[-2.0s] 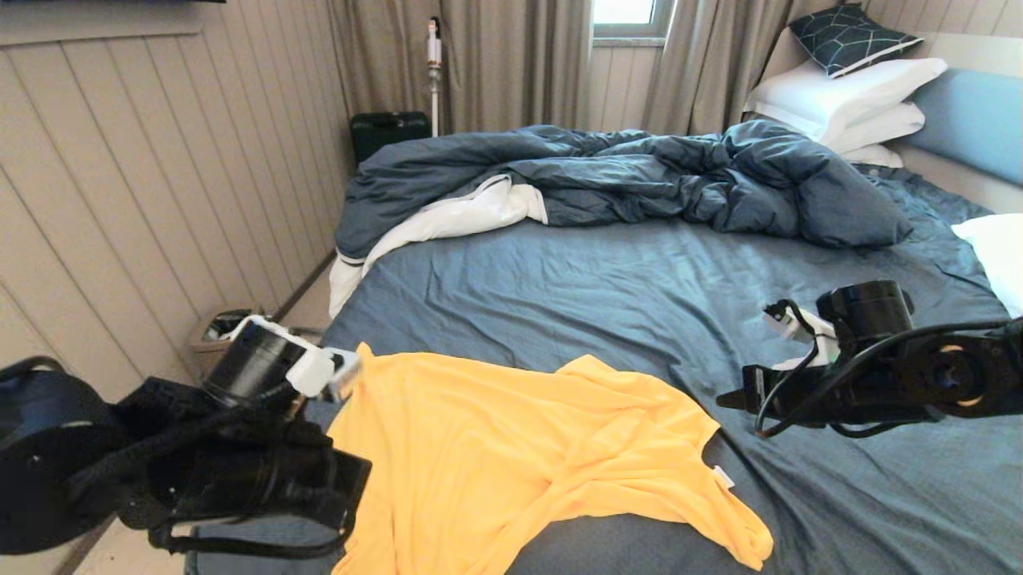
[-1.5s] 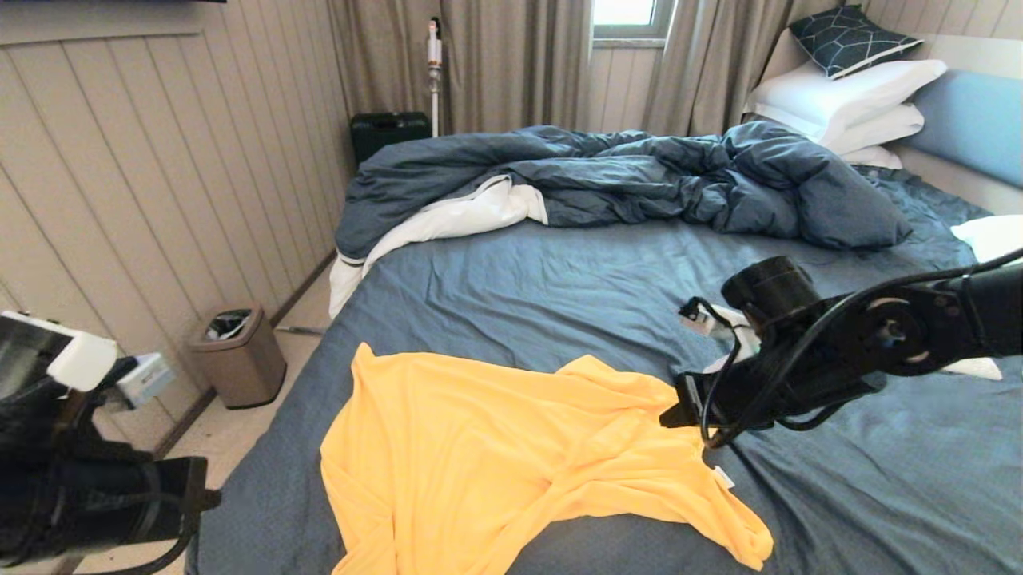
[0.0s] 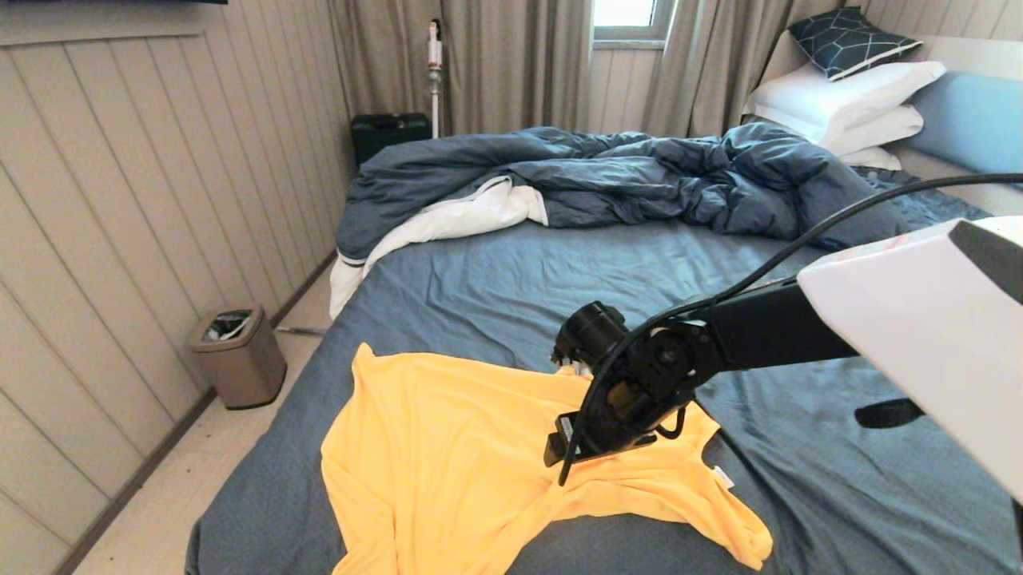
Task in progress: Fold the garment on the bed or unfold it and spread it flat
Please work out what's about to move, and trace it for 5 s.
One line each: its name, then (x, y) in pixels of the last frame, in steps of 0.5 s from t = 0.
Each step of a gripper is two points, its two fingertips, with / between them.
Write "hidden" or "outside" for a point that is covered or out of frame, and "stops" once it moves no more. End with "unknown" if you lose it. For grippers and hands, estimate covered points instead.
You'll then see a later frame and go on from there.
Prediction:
yellow T-shirt: (511, 460) (511, 460) (511, 460) (514, 462) (516, 465) (519, 468) (522, 472) (525, 476) stops
robot's right gripper: (549, 463)/(614, 445) (544, 460)/(611, 443) (550, 461)/(616, 443) (574, 459)/(596, 452) (600, 466)/(602, 465) (684, 566)/(686, 565) outside outside outside outside (694, 513)/(744, 498)

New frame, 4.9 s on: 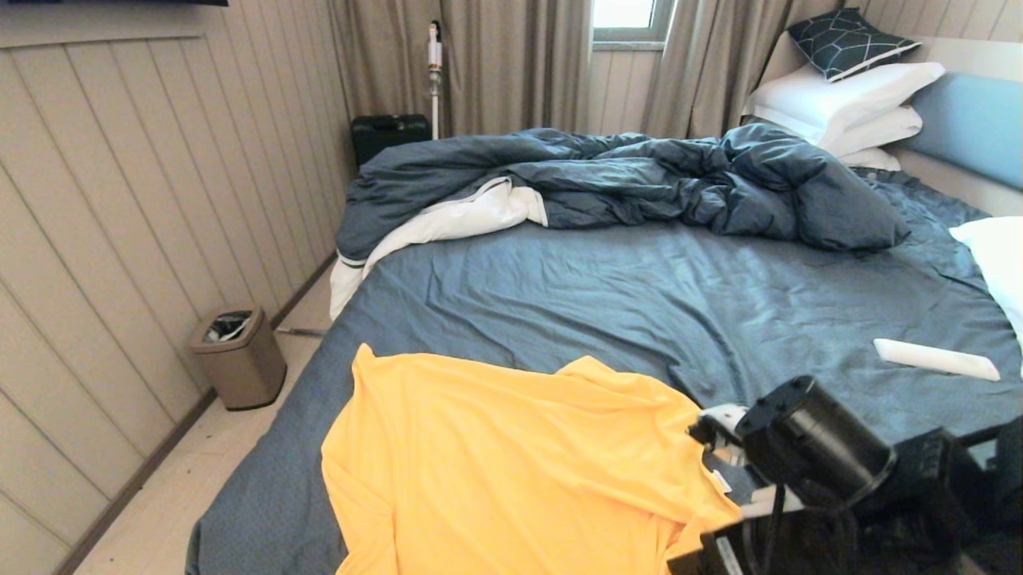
robot's left gripper: outside outside (66, 486)/(69, 486) (270, 386)/(276, 385) (347, 388)/(389, 390) (363, 389)/(414, 391) (341, 372)/(397, 374) (330, 366)/(386, 369) (339, 380)/(395, 384) stops
robot's right gripper: (673, 567)/(736, 540) (754, 403)/(757, 403) (729, 329)/(731, 330) (692, 339)/(701, 341) (655, 365)/(698, 368) (623, 372)/(677, 373) (614, 374)/(670, 375) (608, 372)/(664, 373) (612, 384)/(664, 384) (635, 382)/(638, 382) (636, 382)/(638, 382)

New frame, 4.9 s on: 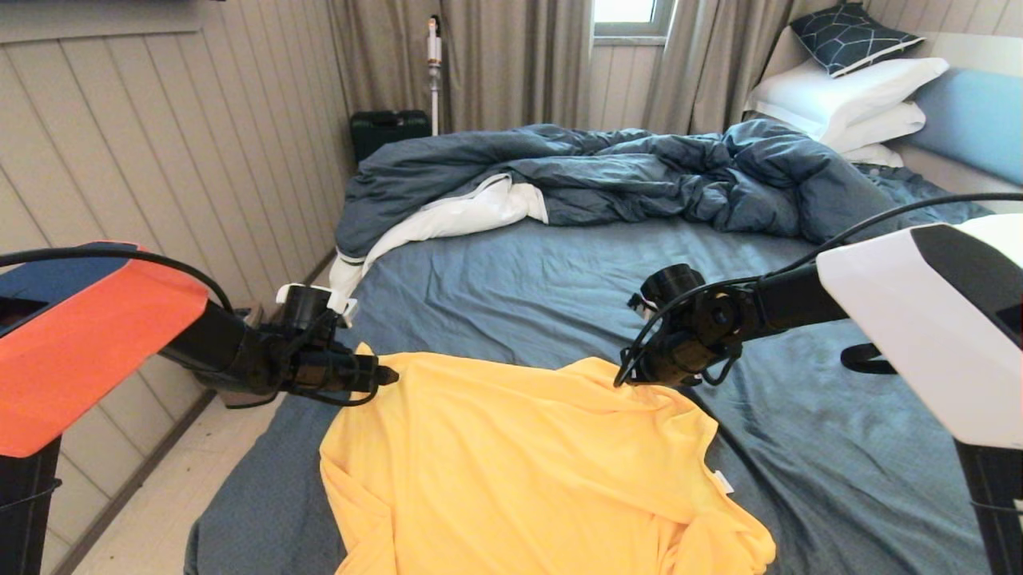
yellow T-shirt: (527, 479) (527, 479) (528, 474) (529, 465) (527, 448) (524, 434) (518, 424) (515, 423) (516, 428) stops
robot's left gripper: (339, 375)/(395, 378) (355, 376)/(378, 378) (367, 371)/(369, 371) (357, 328)/(359, 328) (357, 306)/(360, 306) (352, 284)/(355, 284) (344, 270)/(347, 270) (345, 282)/(347, 282) (339, 292)/(354, 291) (318, 287)/(358, 286) (296, 269)/(333, 268)
robot's right gripper: (636, 382)/(638, 382) (636, 383)/(638, 383) (637, 380)/(639, 380) (648, 346)/(650, 346) (657, 323)/(659, 323) (658, 299)/(659, 299) (653, 285)/(655, 285) (648, 294)/(649, 294) (643, 298)/(653, 298) (629, 299)/(668, 297) (648, 278)/(675, 277)

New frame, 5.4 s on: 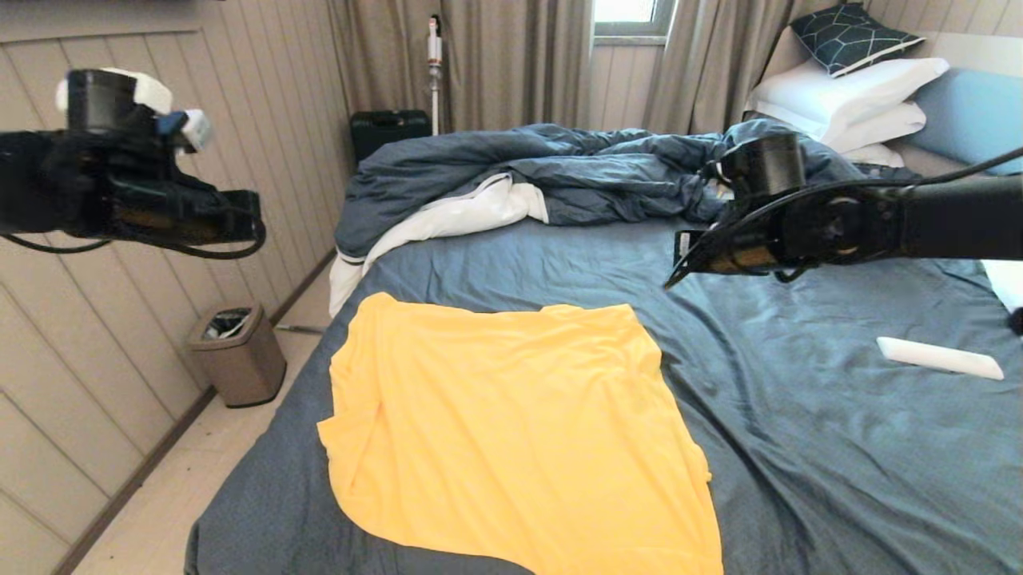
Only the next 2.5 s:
robot's left gripper: (254, 232)/(255, 232) (27, 296)/(30, 295) outside outside outside outside
robot's right gripper: (692, 258)/(694, 258) (864, 276)/(867, 277) outside outside outside outside

